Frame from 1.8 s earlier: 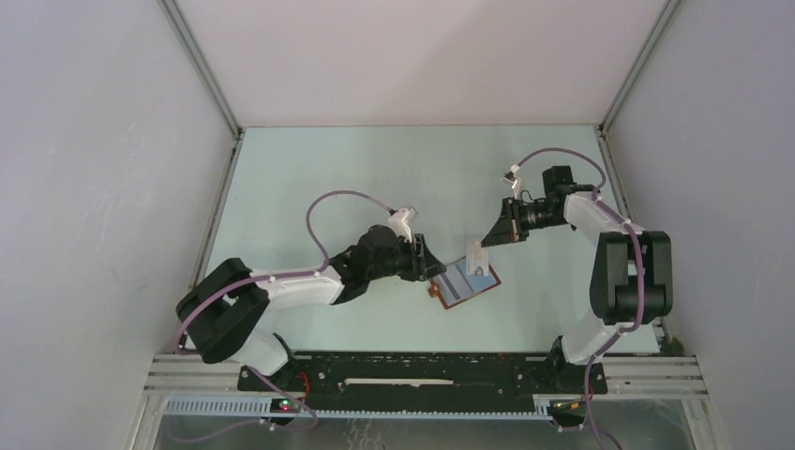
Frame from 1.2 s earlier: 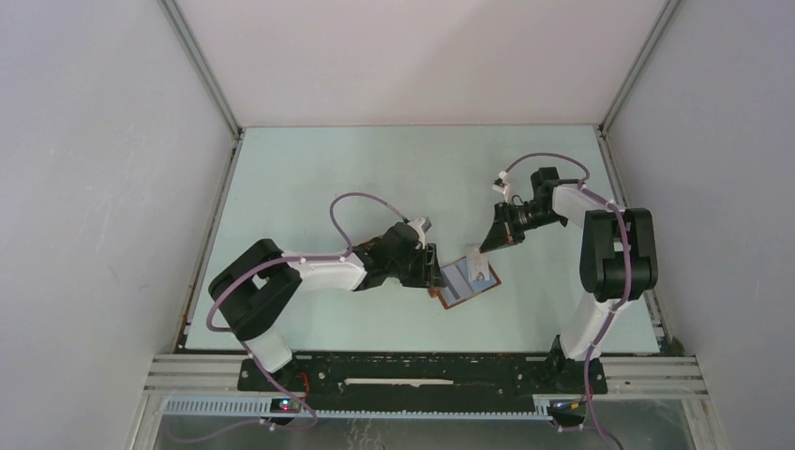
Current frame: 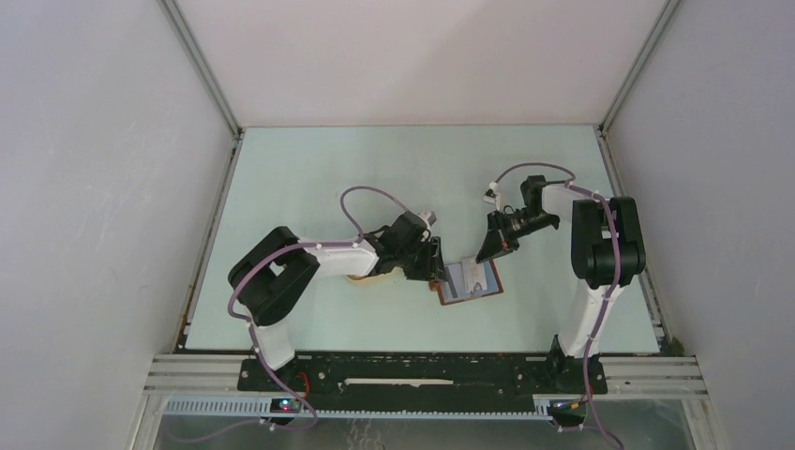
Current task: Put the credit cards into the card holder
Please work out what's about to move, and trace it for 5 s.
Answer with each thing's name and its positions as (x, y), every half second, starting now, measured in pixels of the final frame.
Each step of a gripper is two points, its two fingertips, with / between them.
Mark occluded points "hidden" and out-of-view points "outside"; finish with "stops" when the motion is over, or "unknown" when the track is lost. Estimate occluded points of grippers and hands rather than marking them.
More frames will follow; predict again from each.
white credit card: (475, 275) (475, 281) (475, 281) (470, 282) (467, 284) (465, 286) (465, 287) (465, 287) (463, 287) (454, 289) (453, 288)
robot's right gripper: (477, 260)/(477, 260) (477, 266)/(477, 266) (477, 267)/(477, 267) (473, 267)/(473, 267) (469, 270)/(469, 270) (463, 271)/(467, 272) (471, 263)/(477, 264) (470, 276)/(474, 275) (472, 284)/(478, 283) (465, 291)/(469, 291) (460, 289)/(463, 290)

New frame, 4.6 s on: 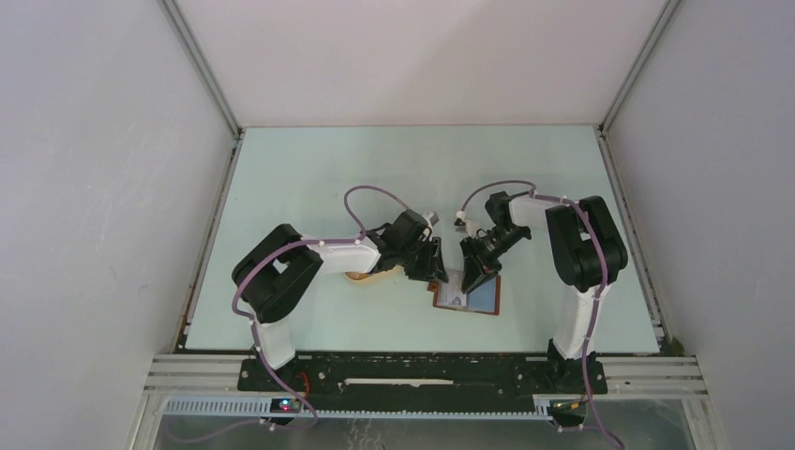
robot's left gripper: (437, 280)/(447, 280) (437, 280)/(447, 280) (439, 262)/(449, 263) (411, 241)/(423, 244) (353, 237)/(384, 239) (347, 251)/(374, 246) (344, 249)/(375, 244) (342, 255)/(373, 251) (347, 249)/(375, 248) (365, 247)/(385, 251) (362, 252)/(378, 257)
robot's right gripper: (463, 291)/(466, 291) (462, 286)/(466, 287) (476, 267)/(479, 267) (495, 261)/(500, 260) (501, 264)/(507, 263) (500, 266)/(506, 265) stops

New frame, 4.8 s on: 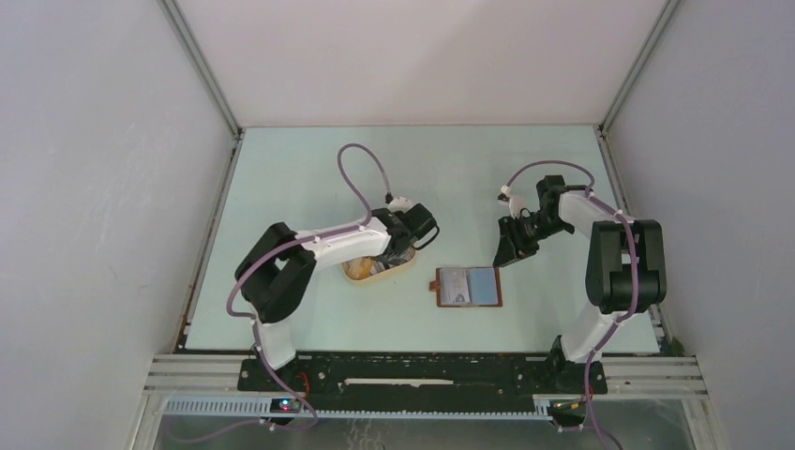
orange credit card: (363, 265) (363, 265) (361, 264) hidden hidden (365, 242) (372, 235) (377, 229) stops
robot's left gripper: (365, 251)/(381, 255) (363, 252)/(374, 256) (366, 248)/(366, 248) (371, 243)/(371, 243) (355, 242)/(355, 242) (358, 233)/(358, 233) (362, 225)/(362, 225) (367, 220)/(367, 220) (365, 220)/(369, 219) (374, 226)/(374, 226) (370, 225)/(370, 225)
robot's right gripper: (494, 265)/(500, 264) (494, 265)/(500, 264) (494, 265)/(500, 264) (490, 260)/(495, 258) (438, 248)/(441, 240) (391, 237)/(395, 231) (382, 232)/(386, 229) (377, 232)/(379, 231) (377, 231)/(377, 231) (379, 231)/(379, 231) (380, 236)/(383, 234)

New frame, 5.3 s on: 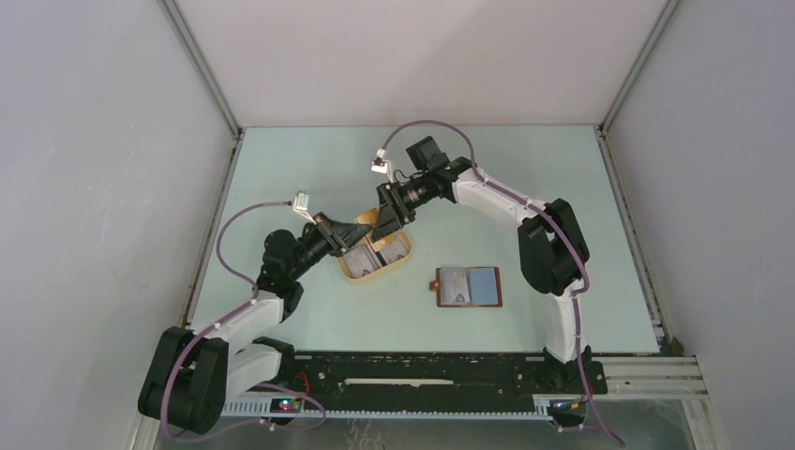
robot's right gripper: (372, 240)/(377, 236) (375, 238)/(375, 238) (380, 234)/(380, 234) (380, 236)/(380, 236) (379, 231)/(383, 226) (377, 238)/(380, 235) (381, 234)/(381, 234) (380, 235)/(384, 231) (378, 237)/(381, 235) (382, 234)/(382, 234) (394, 219)/(396, 217)

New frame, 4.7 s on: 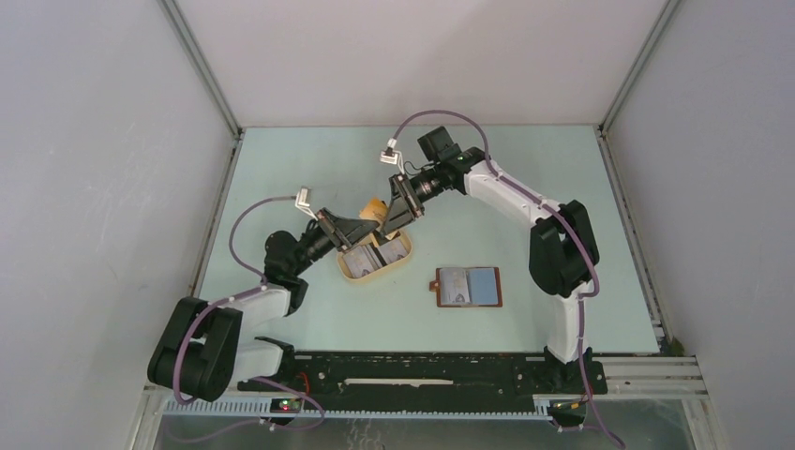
orange credit card: (379, 220) (381, 223) (379, 224) (379, 221) (377, 223) (376, 231) (376, 237) (387, 220) (409, 232) (429, 236) (445, 238)
robot's left gripper: (376, 221)/(376, 221) (376, 225)/(376, 225) (375, 225)/(375, 225) (375, 223)/(375, 223) (374, 225)/(374, 225) (370, 233)/(370, 233) (370, 241)/(372, 239) (358, 237)/(364, 234) (340, 245)/(351, 241) (360, 239)/(372, 240) (418, 245)/(431, 246)
robot's right gripper: (383, 232)/(385, 229) (394, 219)/(395, 218) (392, 221)/(396, 219) (393, 223)/(396, 221) (393, 225)/(393, 225) (388, 233)/(388, 233) (388, 238)/(388, 238) (398, 226)/(398, 226) (417, 233)/(417, 233) (455, 250)/(455, 250) (469, 245)/(469, 245)

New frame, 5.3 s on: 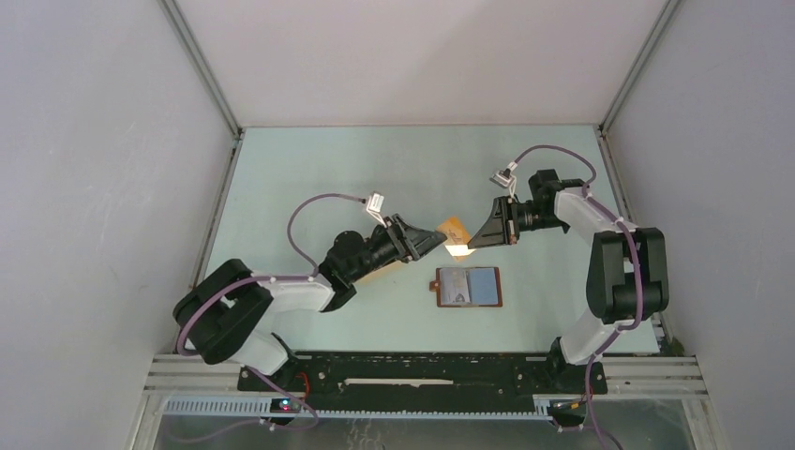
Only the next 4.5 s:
orange credit card: (456, 239) (454, 243) (455, 254) (462, 268) (462, 277) (462, 278) (464, 281) (466, 286) stops
robot's left gripper: (436, 235)/(445, 235) (445, 234)/(445, 234) (444, 246)/(444, 246) (457, 262)/(457, 262) (458, 266)/(458, 266) (457, 269)/(457, 269) (461, 271)/(461, 271) (462, 275)/(462, 275) stops
robot's right gripper: (467, 245)/(467, 245) (464, 249)/(464, 249) (489, 246)/(491, 243) (494, 269)/(494, 269) (489, 283)/(489, 283) stops

